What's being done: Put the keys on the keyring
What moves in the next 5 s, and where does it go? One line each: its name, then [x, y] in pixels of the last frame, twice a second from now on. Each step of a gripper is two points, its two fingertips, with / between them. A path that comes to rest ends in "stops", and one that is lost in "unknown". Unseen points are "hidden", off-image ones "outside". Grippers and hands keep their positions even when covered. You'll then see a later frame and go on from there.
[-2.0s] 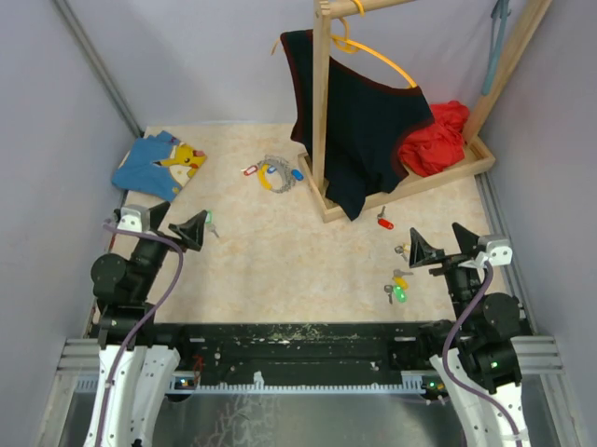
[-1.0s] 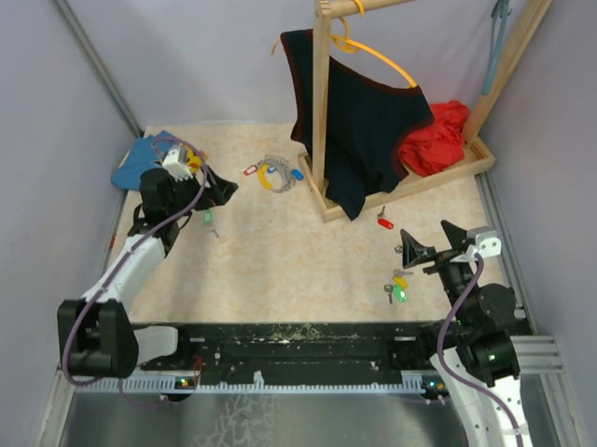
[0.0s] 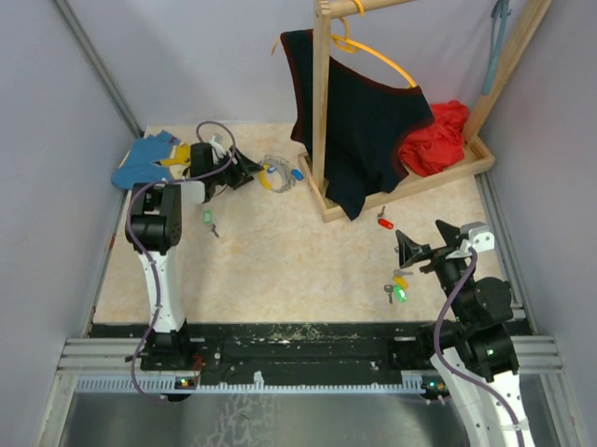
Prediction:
metal keyring with yellow grip and tags: [276, 174] [280, 174] [287, 179] [286, 187] [274, 202] [270, 218] [276, 230] [285, 237] [282, 240] [278, 243] [281, 248]
robot's left gripper: [253, 178]/[262, 169] [262, 174]/[267, 167] [276, 177]/[279, 173] [279, 181]/[279, 181] [270, 198]/[270, 198] [264, 213]/[264, 213] [275, 226]/[275, 226] [281, 231]/[281, 231] [276, 233]/[276, 233] [279, 238]/[279, 238] [282, 243]/[282, 243]
robot's right gripper: [398, 228]/[436, 219] [398, 228]/[436, 219] [397, 228]/[435, 219] [396, 229]/[434, 219] [385, 232]/[420, 219] [365, 235]/[393, 217] [336, 244]/[355, 227] [323, 253]/[338, 237] [308, 255]/[319, 239] [302, 249]/[310, 236] [297, 256]/[305, 244]

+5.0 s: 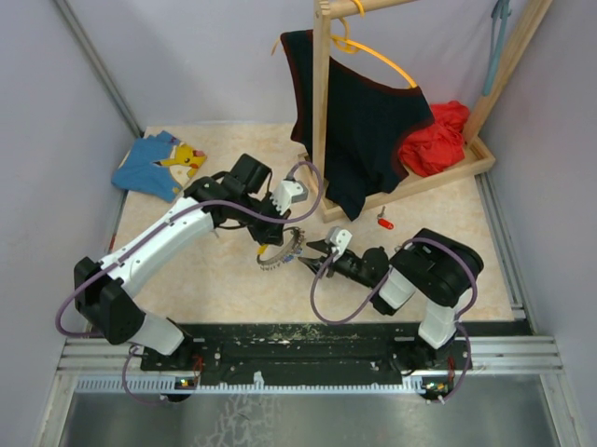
metal keyring with yellow grip and tags: [281, 248] [283, 250] [282, 251] [283, 255] [284, 260] [291, 255] [303, 251] [308, 258] [306, 259] [303, 261] [298, 265]
robot's left gripper: [282, 243]/[282, 243] [284, 245]/[284, 245] [283, 247]/[283, 247] [284, 251]/[284, 251] [285, 255]/[285, 256] [270, 239]/[285, 254] [275, 245]/[289, 256] [297, 246]/[304, 251] [301, 250]/[308, 255] [307, 254]/[312, 259] [309, 259]/[310, 259]
robot's right gripper: [298, 256]/[305, 244] [296, 252]/[303, 241] [298, 250]/[307, 236] [297, 251]/[303, 239] [305, 246]/[306, 245] [305, 240]/[306, 239] [314, 242]/[315, 241] [315, 252]/[317, 251] stops

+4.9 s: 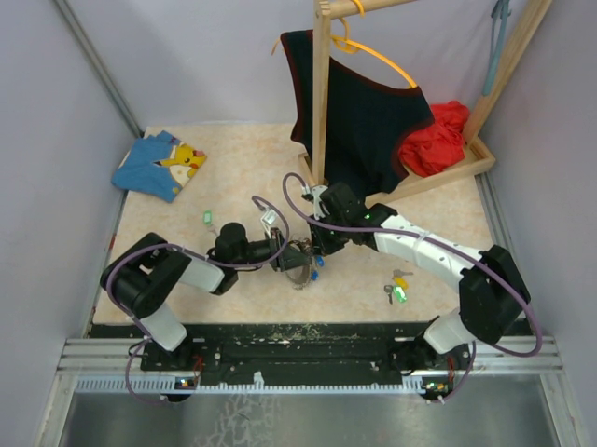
metal keyring with yellow grip and tags: [299, 264] [293, 269] [284, 266] [281, 266] [277, 264] [276, 264] [276, 264] [275, 265] [274, 266] [274, 262] [273, 259]
robot's left gripper: [309, 257]/[311, 258] [303, 261]/[304, 261] [296, 257]/[297, 257] [294, 256]/[295, 256] [291, 255]/[291, 255] [289, 255]/[289, 255] [289, 255]/[290, 255] [289, 256]/[289, 256] [286, 258]/[286, 257] [285, 254]/[285, 253] [284, 247]/[284, 246]
robot's right gripper: [312, 252]/[313, 252] [308, 246]/[317, 240] [316, 256]/[323, 243] [307, 262]/[308, 250] [302, 262]/[302, 255] [299, 263]/[299, 256] [296, 261]/[296, 254] [295, 261]/[295, 260] [296, 259]/[296, 253] [291, 240]/[299, 233] [292, 246]/[297, 245]

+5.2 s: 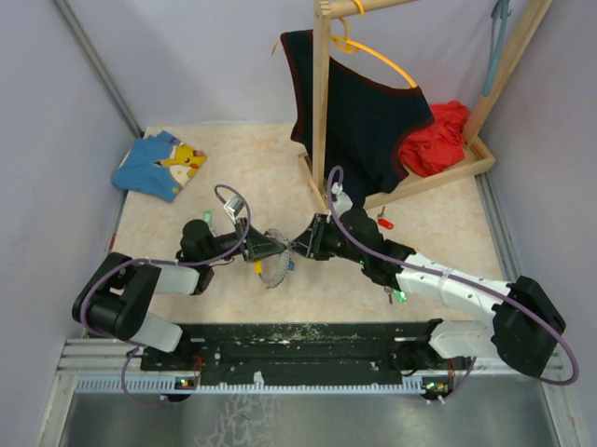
metal keyring with yellow grip and tags: [273, 258] [273, 258] [272, 257] [276, 257] [286, 259] [299, 263] [303, 265] [304, 266] [303, 263] stops
robot's left gripper: [284, 247]/[284, 246] [283, 246]/[283, 245] [284, 246]/[284, 245] [284, 245]/[284, 244] [282, 252]/[284, 249] [285, 251]/[292, 258] [292, 256]/[299, 268] [287, 250]/[296, 267] [288, 245]/[296, 266] [292, 242]/[299, 261] [300, 254]/[302, 263]
robot's right gripper: [289, 244]/[293, 245] [290, 245]/[294, 245] [287, 242]/[290, 243] [288, 242]/[289, 242] [298, 247]/[298, 247] [302, 247]/[303, 247] [304, 247]/[305, 247] [304, 247]/[305, 247] [304, 249]/[305, 249] [300, 249]/[301, 249] [297, 250]/[298, 250]

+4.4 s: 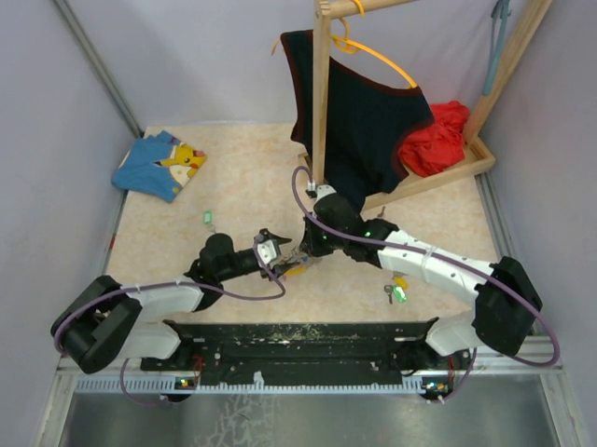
metal keyring with yellow grip and tags: [298, 262] [300, 262] [301, 263] [300, 263] [298, 262] [297, 262] [295, 261] [294, 260] [298, 261] [304, 263] [310, 264]
robot's left gripper: [292, 241]/[299, 261] [299, 251]/[302, 264] [300, 257]/[301, 258] [298, 256]/[298, 259] [296, 256]/[297, 259] [296, 256]/[297, 259] [296, 255]/[297, 258] [296, 254]/[297, 257] [295, 252]/[298, 263] [281, 237]/[291, 255] [284, 236]/[293, 251]
robot's right gripper: [301, 247]/[301, 247] [297, 250]/[298, 250] [297, 252]/[299, 251] [296, 253]/[299, 252] [306, 261]/[310, 260] [304, 256]/[310, 256] [299, 257]/[303, 257] [296, 256]/[298, 257] [302, 256]/[302, 256] [310, 248]/[310, 247] [304, 254]/[304, 254]

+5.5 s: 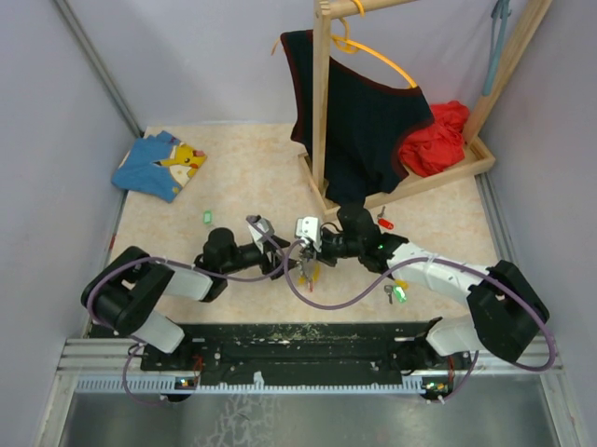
robot's left gripper: [291, 244]/[300, 262] [294, 252]/[301, 273] [295, 259]/[296, 266] [299, 263]/[299, 266] [300, 265]/[300, 265] [298, 261]/[298, 261] [300, 263]/[300, 263] [300, 265]/[300, 265] [300, 265]/[300, 265] [296, 262]/[297, 268] [296, 260]/[297, 267]
robot's right gripper: [302, 254]/[302, 254] [304, 260]/[304, 260] [302, 262]/[302, 261] [300, 262]/[300, 262] [299, 261]/[299, 261] [301, 263]/[301, 260] [307, 268]/[307, 263] [302, 264]/[302, 258] [300, 262]/[300, 261] stops

